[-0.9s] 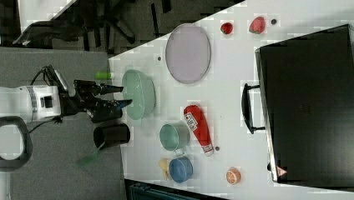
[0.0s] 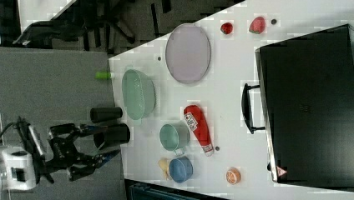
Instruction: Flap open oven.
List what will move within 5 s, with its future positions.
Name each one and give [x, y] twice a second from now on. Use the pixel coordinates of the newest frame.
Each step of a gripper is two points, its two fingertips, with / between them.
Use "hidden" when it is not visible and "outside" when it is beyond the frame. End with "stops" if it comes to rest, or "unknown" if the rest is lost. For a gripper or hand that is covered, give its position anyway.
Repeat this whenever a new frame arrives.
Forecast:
oven door with black handle: [260, 109] [260, 109] [260, 109] [260, 109] [260, 109] [260, 109] [260, 109] [256, 108] [252, 107] stops
robot gripper: [107, 128]/[120, 151] [134, 132]/[144, 147] [161, 136]/[167, 144] [193, 128]/[198, 132] [229, 112]/[235, 115] [246, 112]/[251, 114] [257, 115]/[263, 116] [249, 113]/[253, 114] [241, 111]/[244, 111] [238, 112]/[241, 112] [237, 114]/[240, 115]

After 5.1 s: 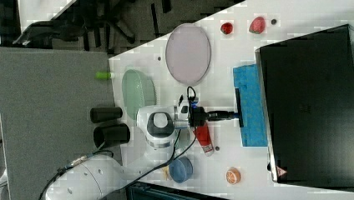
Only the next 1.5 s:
robot gripper: [237, 115]/[240, 115] [208, 106]/[211, 108] [165, 97]/[169, 100] [135, 91]/[138, 95]

